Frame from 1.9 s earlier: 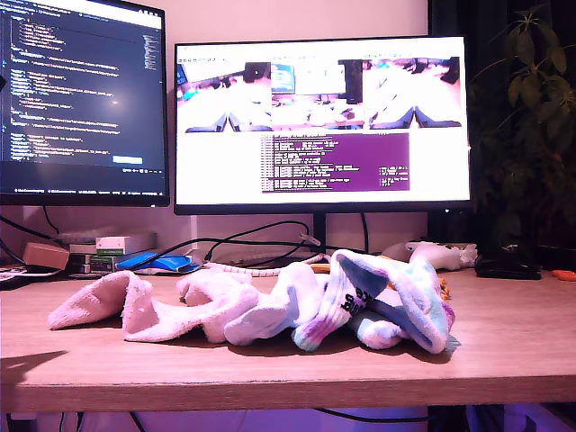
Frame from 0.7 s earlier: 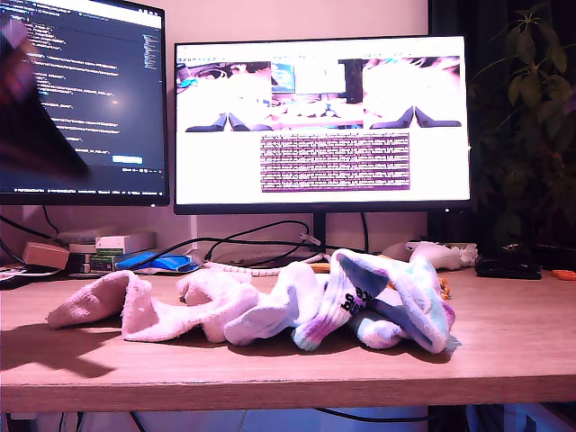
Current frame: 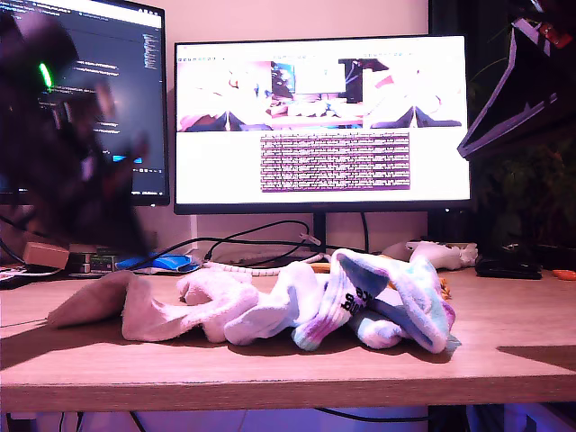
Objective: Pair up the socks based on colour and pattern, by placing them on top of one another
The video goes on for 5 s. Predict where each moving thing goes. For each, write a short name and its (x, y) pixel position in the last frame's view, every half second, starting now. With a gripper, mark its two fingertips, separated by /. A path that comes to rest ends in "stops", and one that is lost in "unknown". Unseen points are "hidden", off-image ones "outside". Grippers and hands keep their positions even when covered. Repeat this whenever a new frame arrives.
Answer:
fluffy pink sock: (148, 311) (150, 316) (131, 311) (132, 311) (134, 318) (118, 335) (88, 331) (88, 331) (88, 334) (128, 334) (151, 335)
left gripper: (145, 258)/(148, 255) (88, 318)/(106, 312) (89, 295)/(102, 292) (137, 286)/(145, 282) (157, 316)/(170, 310) (121, 331)/(138, 326) (104, 325)/(116, 321) (95, 273)/(102, 270) (97, 321)/(106, 319) (120, 320)/(128, 317) (159, 299)/(164, 295)

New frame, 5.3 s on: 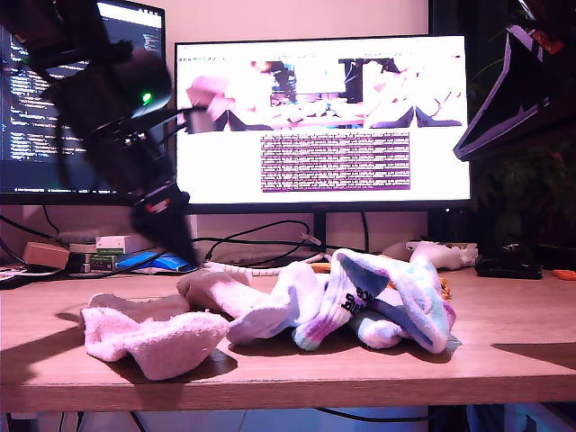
fluffy pink sock: (151, 335) (151, 335) (151, 335) (151, 335) (151, 335) (151, 335) (152, 335) (159, 342) stops
fluffy pink sock: (225, 293) (225, 293) (226, 293) (230, 287) (189, 240) (167, 235) (155, 246) (156, 295) (158, 312) stops
left gripper: (195, 267)/(200, 264) (209, 272)/(226, 244) (213, 291)/(232, 259) (224, 286)/(234, 269) (190, 208)/(197, 193) (171, 198)/(178, 182) (158, 212)/(165, 195) (147, 285)/(155, 266) (157, 274)/(166, 261) (133, 244)/(144, 235) (119, 283)/(133, 272)

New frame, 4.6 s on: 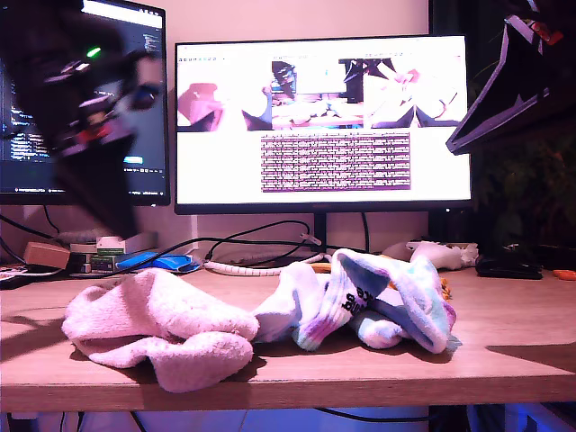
fluffy pink sock: (162, 345) (162, 345) (165, 334) (167, 332) (166, 339) (163, 343) (169, 344) (166, 347) (167, 351) (169, 352) (169, 345)
fluffy pink sock: (157, 311) (157, 311) (163, 304) (167, 301) (164, 307) (161, 314) (165, 316) (162, 318) (164, 321) (167, 322) (170, 318)
left gripper: (126, 239)/(137, 231) (117, 294)/(132, 282) (136, 295)/(147, 285) (145, 297)/(154, 288) (142, 299)/(152, 290) (144, 301)/(154, 292) (150, 301)/(160, 292) (151, 301)/(160, 293) (162, 305)/(170, 296) (175, 308)/(184, 299) (180, 307)/(189, 298)
right gripper: (452, 153)/(446, 144) (449, 166)/(443, 157) (351, 188)/(346, 180) (256, 221)/(252, 213) (176, 274)/(173, 267) (134, 331)/(135, 324) (150, 344)/(152, 337) (147, 349)/(149, 342) (145, 352)/(147, 344) (143, 352)/(145, 344) (142, 344)/(143, 337)

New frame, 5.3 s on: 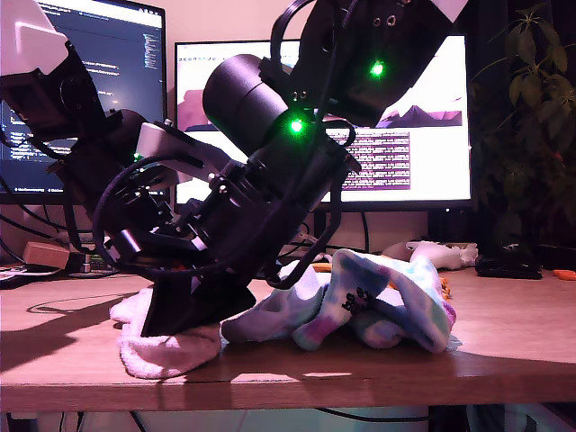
tie-dye sock: (380, 301) (380, 301) (380, 301) (380, 301) (380, 301) (380, 301) (381, 305) (381, 304) (381, 291) (411, 265) (509, 208)
left gripper: (182, 305)/(191, 296) (176, 297)/(185, 289) (168, 258)/(176, 253) (162, 225)/(168, 220) (157, 193)/(161, 187) (180, 180)/(187, 173) (179, 181)/(186, 173) (179, 181)/(186, 173) (179, 182)/(186, 174) (178, 184)/(185, 175) (176, 186)/(182, 178)
right gripper: (140, 339)/(142, 332) (141, 324)/(140, 318) (196, 257)/(195, 251) (301, 229)/(302, 223) (407, 201)/(409, 195) (425, 236)/(439, 239) (394, 262)/(428, 277) (406, 266)/(439, 279) (402, 246)/(424, 250) (418, 213)/(432, 211) (481, 149)/(491, 147)

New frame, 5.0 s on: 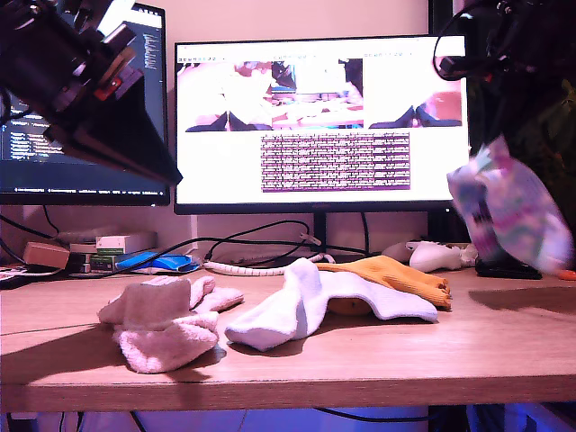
tie-dye sock: (509, 208) (505, 241) (514, 311) stops
lavender sock: (317, 304) (317, 304) (317, 304) (317, 304) (317, 304) (317, 305) (317, 304) (321, 278) (365, 186) (515, 202) hidden
left gripper: (176, 186)/(182, 178) (173, 191)/(180, 182) (176, 187)/(182, 179) (176, 188)/(182, 179) (169, 191)/(175, 183) (157, 197)/(163, 189) (153, 200)/(160, 193) (152, 204)/(158, 196) stops
right gripper: (481, 149)/(491, 147) (499, 199)/(507, 199) (513, 289)/(520, 292) (475, 225)/(513, 236) (375, 195)/(416, 215) (280, 255)/(326, 272) (265, 289)/(305, 298) (286, 256)/(300, 256) (355, 135)/(364, 138) (530, 155)/(538, 156) outside

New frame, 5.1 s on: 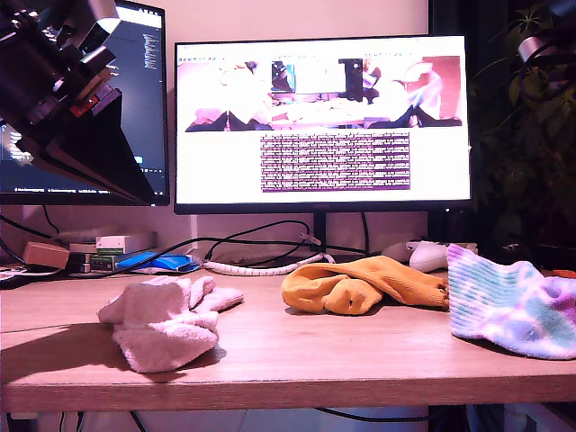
lavender sock: hidden (572, 243) (517, 233) (538, 257) (535, 261) stops
orange sock: (367, 280) (367, 280) (367, 280) (367, 280) (367, 280) (367, 280) (367, 280) (367, 281) (366, 282) (363, 279) (351, 264)
orange sock: (364, 294) (364, 294) (364, 294) (364, 294) (364, 294) (364, 294) (364, 294) (364, 294) (364, 294) (362, 293) (353, 290)
left gripper: (151, 204)/(157, 197) (151, 204)/(157, 197) (150, 204)/(157, 197) (158, 192)/(165, 184) (178, 163)/(184, 155) (195, 167)/(201, 161) (248, 230)/(253, 222) (295, 254)/(301, 247) (312, 282)/(320, 276) (301, 275)/(309, 269) (291, 234)/(298, 228)
right gripper: outside (574, 200)/(574, 200) (511, 207)/(517, 208) (513, 212)/(538, 215) (469, 184)/(487, 183) (502, 131)/(505, 129) (529, 103)/(526, 96) (530, 112)/(526, 106) (519, 117)/(515, 110) (510, 128)/(505, 121) (500, 149)/(496, 142)

